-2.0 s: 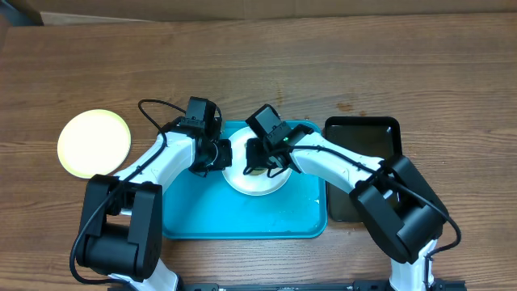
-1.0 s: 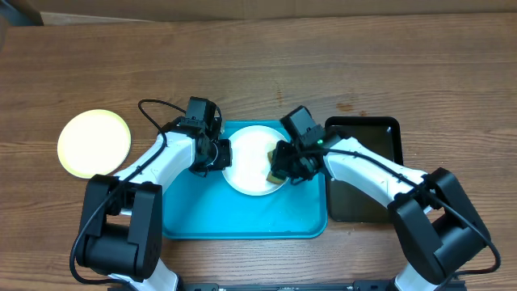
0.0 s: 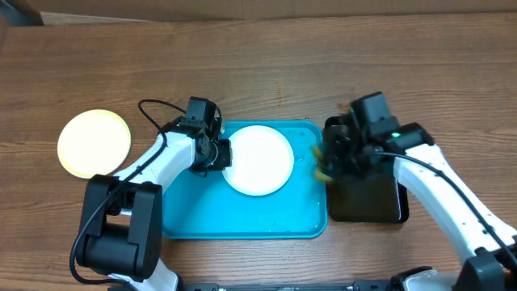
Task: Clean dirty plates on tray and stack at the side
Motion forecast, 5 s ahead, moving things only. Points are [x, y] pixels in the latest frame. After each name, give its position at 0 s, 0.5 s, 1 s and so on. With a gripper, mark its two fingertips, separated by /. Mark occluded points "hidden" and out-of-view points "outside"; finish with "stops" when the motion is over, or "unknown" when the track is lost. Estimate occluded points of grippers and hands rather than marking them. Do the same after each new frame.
white plate: [258, 161] [258, 161] [258, 161] [258, 161] [259, 144] [261, 127] [272, 108] [325, 79] [365, 88] [374, 102] [337, 98]
green and yellow sponge: [325, 163] [355, 192] stops
robot's left gripper: [224, 163]/[225, 163] [224, 163]/[225, 163] [224, 163]/[225, 163] [223, 163]/[226, 163] [224, 163]/[226, 163] [223, 168]/[223, 168] [233, 99]/[233, 99] [285, 72]/[285, 72] [331, 81]/[331, 81] [360, 82]/[361, 82] [346, 87]/[346, 87]
robot's right gripper: [323, 165]/[323, 165] [351, 183]/[366, 186] [349, 192]/[375, 199] [343, 195]/[366, 201] [353, 178]/[360, 179] [374, 132]/[411, 151] [440, 124]/[470, 156] [471, 128]/[492, 167] stops

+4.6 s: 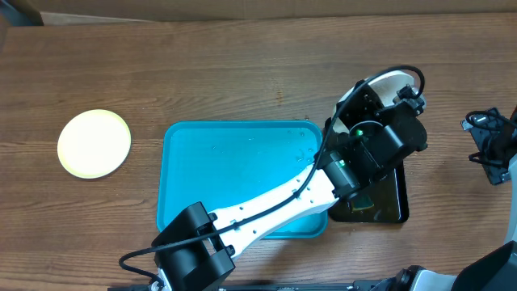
white plate: [374, 104] [327, 96] [257, 92] [133, 113] [82, 138] [99, 134] [105, 132] stops
robot's left gripper: [361, 82]/[361, 82] [338, 90]/[338, 90] [218, 88]/[218, 88] [79, 139]/[80, 139] [61, 167]/[62, 166] [84, 155]/[92, 135] [104, 133]/[117, 117] [179, 121]/[215, 113] [202, 123]/[239, 121] stops
robot's right gripper: [471, 128]/[492, 167] [471, 128]/[492, 167] [471, 128]/[492, 167] [471, 128]/[492, 167] [471, 128]/[492, 167] [471, 128]/[492, 167] [471, 128]/[492, 167] [471, 128]/[492, 167] [471, 128]/[492, 167] [468, 127]/[489, 165] [419, 102]/[452, 133]

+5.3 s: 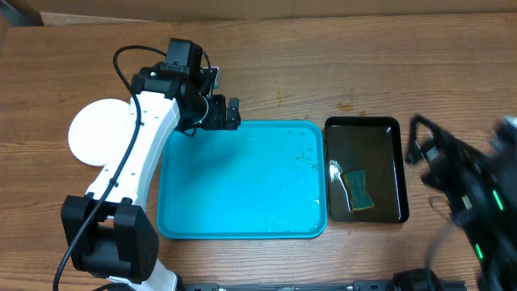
robot's left gripper: [202, 123]/[239, 121] [201, 123]/[239, 121] [202, 123]/[239, 121] [201, 123]/[239, 121] [201, 123]/[239, 121] [201, 123]/[239, 121] [201, 123]/[239, 121] [193, 110]/[233, 110] [149, 137]/[201, 146] [133, 174]/[182, 176] [123, 157]/[172, 166]
robot's right gripper: [419, 125]/[455, 145] [472, 146]/[514, 150] [418, 161]/[465, 148] [376, 162]/[415, 153] [366, 168]/[404, 163] stops

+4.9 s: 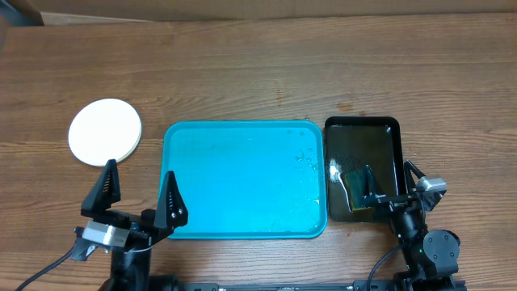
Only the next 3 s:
robot's left gripper: [116, 158]/[168, 169] [134, 160]/[172, 159] [144, 175]/[180, 167] stops

